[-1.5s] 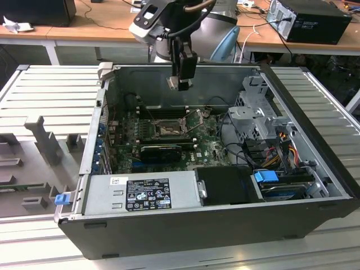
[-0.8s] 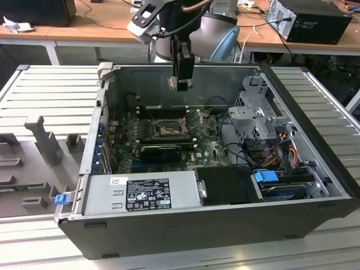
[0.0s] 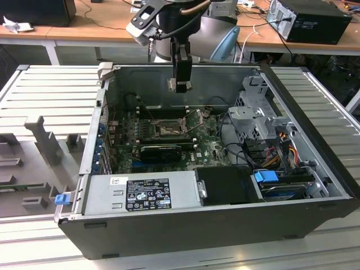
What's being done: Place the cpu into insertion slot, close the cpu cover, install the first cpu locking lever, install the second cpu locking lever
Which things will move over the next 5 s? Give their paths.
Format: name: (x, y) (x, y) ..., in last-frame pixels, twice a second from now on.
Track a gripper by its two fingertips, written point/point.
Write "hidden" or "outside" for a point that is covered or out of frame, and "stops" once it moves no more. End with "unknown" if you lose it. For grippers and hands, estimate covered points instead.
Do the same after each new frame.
square silver CPU: (179, 84) (179, 85) (179, 86) (179, 89) (179, 90) (179, 92) (178, 94) (178, 95) (178, 97) (178, 99) (177, 101)
gripper: (181, 92)/(178, 80) (180, 93)/(178, 81) (180, 94)/(178, 82) (180, 96)/(178, 84) (180, 98)/(178, 86) (180, 99)/(178, 87) (179, 101)/(177, 89) (179, 103)/(177, 91) (179, 105)/(177, 92) (178, 106)/(176, 94) (178, 108)/(176, 96)

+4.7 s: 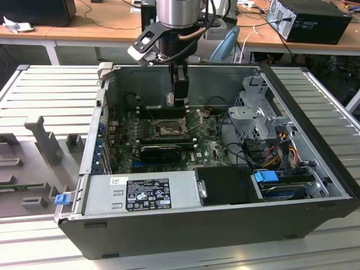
square silver CPU: (178, 100) (177, 102) (176, 106) (175, 110) (174, 111) (174, 113) (173, 114) (173, 116) (172, 119) stops
gripper: (178, 107)/(176, 95) (178, 109)/(176, 97) (177, 113)/(175, 101) (176, 117)/(174, 105) (175, 118)/(173, 106) (175, 120)/(173, 108) (174, 122)/(172, 110) (173, 125)/(171, 113) (173, 128)/(171, 116) stops

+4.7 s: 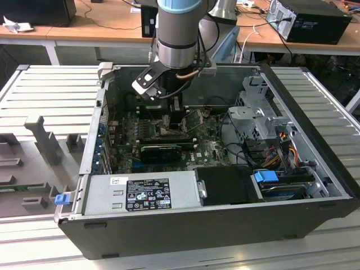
square silver CPU: (173, 121) (172, 122) (172, 124) (171, 125) (171, 126) stops
gripper: (173, 129)/(171, 117) (172, 130)/(171, 118) (171, 133)/(169, 121) (170, 134)/(169, 122) (170, 134)/(168, 123) (170, 135)/(168, 123) (170, 134)/(169, 123) (170, 135)/(169, 123) (170, 135)/(168, 122) (170, 133)/(169, 119) (170, 130)/(169, 120)

